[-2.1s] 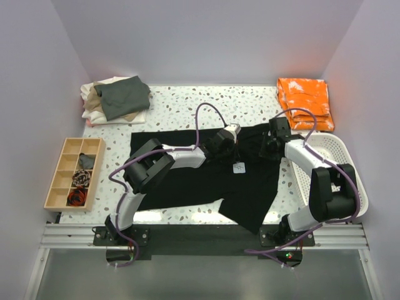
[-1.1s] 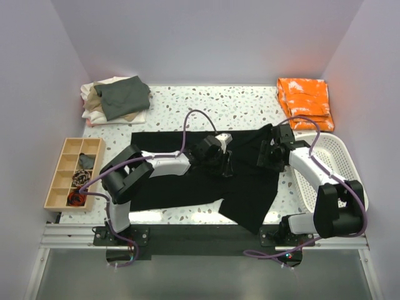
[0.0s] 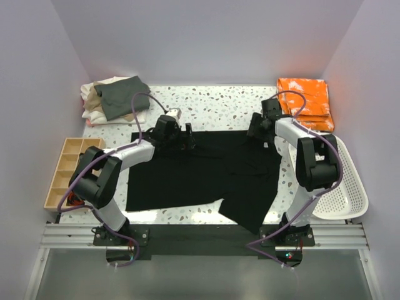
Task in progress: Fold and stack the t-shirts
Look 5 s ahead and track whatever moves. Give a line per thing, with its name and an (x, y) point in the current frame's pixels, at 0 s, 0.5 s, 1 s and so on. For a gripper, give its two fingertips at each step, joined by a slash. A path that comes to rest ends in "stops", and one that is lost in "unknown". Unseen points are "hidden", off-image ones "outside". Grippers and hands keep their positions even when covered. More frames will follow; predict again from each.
black t-shirt: (208, 174) (206, 166) (202, 156) (201, 154) stops
robot's left gripper: (177, 143)/(195, 143) (158, 141)/(175, 137) (151, 132)/(168, 128) (144, 133)/(162, 129) (138, 174)/(155, 166) (130, 190)/(148, 178) (121, 194)/(137, 178) (123, 196)/(139, 181) (127, 191)/(140, 180) (137, 186)/(137, 186) (138, 187)/(138, 187)
robot's right gripper: (249, 137)/(261, 140) (246, 126)/(259, 130) (242, 116)/(256, 119) (256, 138)/(274, 144) (253, 177)/(269, 184) (254, 195)/(271, 204) (254, 196)/(270, 206) (253, 195)/(270, 204) (251, 194)/(260, 199) (252, 194)/(252, 194) (259, 185)/(259, 185)

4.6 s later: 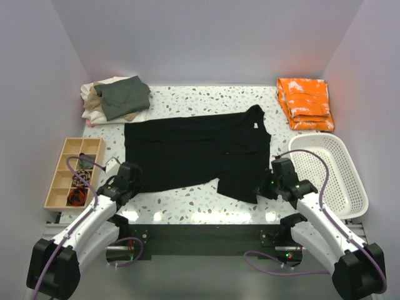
black t-shirt: (201, 154) (200, 152) (199, 147) (198, 144) (198, 142) stops
robot's left gripper: (138, 186)/(138, 186) (138, 184)/(138, 184) (137, 174)/(137, 174) (132, 172)/(132, 172) (132, 166)/(132, 166) (121, 163)/(134, 153) (117, 148)/(134, 136) (132, 153)/(148, 142) (136, 156)/(152, 146) (136, 156)/(152, 147) (133, 154)/(150, 145)
robot's right gripper: (254, 191)/(254, 191) (260, 180)/(260, 180) (255, 158)/(255, 158) (250, 143)/(250, 143) (246, 133)/(246, 133) (243, 127)/(246, 128) (245, 112)/(257, 116) (232, 146)/(243, 148) (228, 148)/(239, 150) (216, 122)/(227, 124) (221, 127)/(233, 129)

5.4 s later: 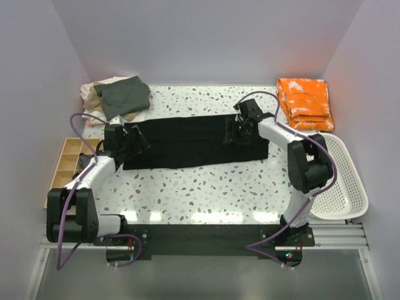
black t-shirt: (198, 141) (198, 141) (198, 141) (198, 141) (197, 140) (198, 140) (202, 143) (202, 143) (202, 143) (203, 144) (207, 155)
robot's left gripper: (132, 153)/(149, 144) (146, 155)/(161, 149) (144, 165)/(161, 159) (141, 155)/(158, 149) (131, 156)/(150, 149) (121, 168)/(140, 160) (116, 159)/(135, 150) (137, 138)/(155, 132) (152, 128)/(167, 123) (162, 150)/(178, 145) (199, 183)/(214, 185)
robot's right gripper: (223, 144)/(233, 145) (221, 147)/(232, 149) (221, 148)/(231, 149) (221, 149)/(232, 150) (221, 151)/(231, 152) (225, 152)/(236, 153) (232, 154)/(245, 155) (238, 147)/(252, 148) (242, 144)/(256, 147) (234, 131)/(247, 134) (212, 109)/(224, 111)

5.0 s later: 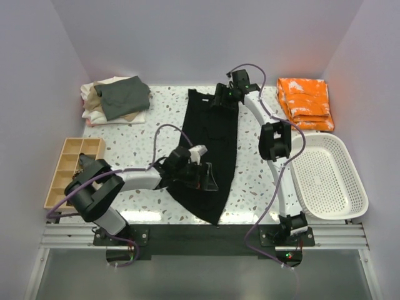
robot's left gripper: (203, 185)/(217, 189) (193, 159)/(211, 162) (198, 124)/(214, 125) (200, 108)/(214, 108) (203, 103)/(215, 104) (196, 101)/(207, 101) (212, 148)/(225, 153) (209, 172)/(223, 175) (217, 176)/(227, 178) (223, 174)/(232, 176) (226, 174)/(234, 176)
robot's right gripper: (210, 108)/(222, 111) (218, 105)/(228, 110) (229, 132)/(242, 133) (219, 182)/(231, 183) (215, 192)/(228, 193) (220, 170)/(235, 168) (247, 143)/(268, 146) (254, 143)/(274, 148) (251, 148)/(270, 152) (249, 150)/(268, 154) (249, 151)/(267, 155)

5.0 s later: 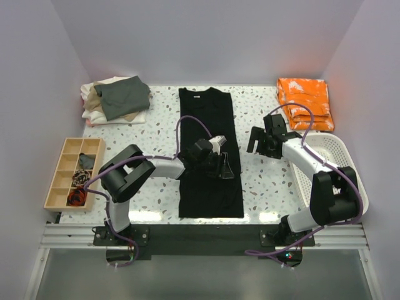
robot's left gripper: (226, 174)/(234, 176) (223, 173)/(232, 175) (227, 175)/(233, 176) (224, 174)/(231, 176) (226, 175)/(228, 175) (228, 175)/(228, 175) (225, 171)/(225, 171) (212, 172)/(229, 176) (188, 173)/(207, 176) (176, 198)/(193, 198) (174, 205)/(190, 205)
robot's right gripper: (249, 151)/(267, 155) (248, 152)/(267, 156) (248, 152)/(266, 156) (248, 153)/(266, 157) (248, 153)/(266, 157) (248, 155)/(266, 159) (248, 156)/(266, 160) (247, 157)/(265, 161) (244, 175)/(261, 179) (239, 192)/(256, 196) (243, 197)/(259, 202)

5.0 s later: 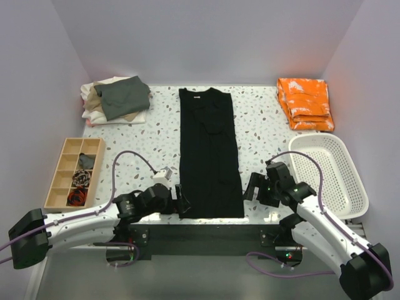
black t-shirt: (209, 154) (209, 154) (209, 154) (209, 153) (209, 146) (208, 138) (208, 134) stops
robot's left gripper: (174, 205)/(190, 205) (179, 210)/(188, 210) (184, 213)/(184, 213) (183, 209)/(183, 209) (190, 190)/(190, 190) (186, 164)/(186, 164) (185, 149)/(185, 149) (168, 139)/(188, 137) (193, 146)/(208, 147) (192, 144)/(207, 146) (181, 137)/(198, 140)
robot's right gripper: (243, 197)/(259, 202) (235, 204)/(249, 207) (235, 212)/(240, 213) (238, 207)/(238, 207) (234, 185)/(234, 185) (230, 163)/(230, 163) (232, 147)/(233, 147) (225, 137)/(242, 136) (216, 146)/(232, 145) (217, 151)/(232, 151) (218, 152)/(232, 152)

